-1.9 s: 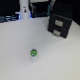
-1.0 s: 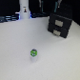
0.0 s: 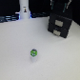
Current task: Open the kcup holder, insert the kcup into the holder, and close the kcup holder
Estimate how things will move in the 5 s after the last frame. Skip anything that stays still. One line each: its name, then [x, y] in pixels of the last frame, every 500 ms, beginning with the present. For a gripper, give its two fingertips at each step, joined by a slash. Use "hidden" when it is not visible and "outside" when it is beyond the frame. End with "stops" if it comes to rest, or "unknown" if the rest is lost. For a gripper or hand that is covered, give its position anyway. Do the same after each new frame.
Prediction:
black k-cup holder drawer with silver handle: [60, 20] [60, 20] [60, 20] [60, 20] [60, 20] [60, 20] [60, 22] [59, 24] [59, 26] [58, 28] [58, 30]
robot gripper: [52, 9]/[63, 12] [55, 14]/[65, 17] [54, 19]/[64, 22] [54, 22]/[63, 25] [54, 23]/[63, 26] [55, 24]/[62, 27] [54, 27]/[62, 30] [53, 31]/[61, 34] [51, 34]/[61, 38] [50, 37]/[60, 41] [49, 38]/[60, 44]

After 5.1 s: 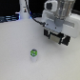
white k-cup with green lid: [34, 55] [34, 55] [34, 55] [34, 55] [34, 55] [34, 55] [34, 55] [34, 55] [34, 56] [39, 50] [46, 38]
robot gripper: [49, 39]/[60, 44] [48, 40]/[60, 46] [42, 42]/[53, 52] [37, 44]/[46, 57] [32, 46]/[36, 62] [32, 47]/[36, 63] [32, 48]/[35, 63] [33, 50]/[35, 62] [33, 50]/[35, 61] [36, 44]/[39, 54] [43, 32]/[48, 40]

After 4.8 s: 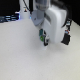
white k-cup with green lid: [43, 42] [50, 32] [56, 23] [61, 18] [62, 18] [62, 19] [61, 19] [61, 20] [61, 19] [61, 19] [61, 20]
robot gripper: [41, 36]/[45, 45] [47, 26]/[52, 33] [53, 18]/[60, 22] [57, 14]/[65, 17] [59, 14]/[66, 16] [58, 15]/[66, 17] [58, 15]/[65, 18] [58, 16]/[65, 18] [58, 15]/[66, 17] [58, 15]/[66, 18] [58, 16]/[65, 19]

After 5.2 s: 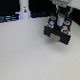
white k-cup with green lid: [61, 20] [61, 17] [60, 18] [60, 20] [60, 22] [59, 25] [58, 26] stops
robot gripper: [58, 16]/[65, 19] [58, 13]/[65, 15] [57, 15]/[65, 17] [57, 17]/[64, 19] [56, 18]/[64, 21] [56, 22]/[63, 24] [55, 23]/[64, 26] [55, 20]/[67, 24] [54, 20]/[67, 23] [51, 23]/[66, 27] [50, 32]/[65, 37]

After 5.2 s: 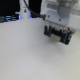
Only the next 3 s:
black k-cup holder drawer with silver handle: [58, 29] [58, 29] [58, 29] [59, 27] [59, 24] [60, 22] [60, 20]
robot gripper: [49, 36]/[65, 43] [49, 41]/[64, 45] [49, 43]/[62, 43] [52, 41]/[63, 39] [55, 36]/[66, 35] [58, 31]/[67, 29] [59, 27]/[66, 25]

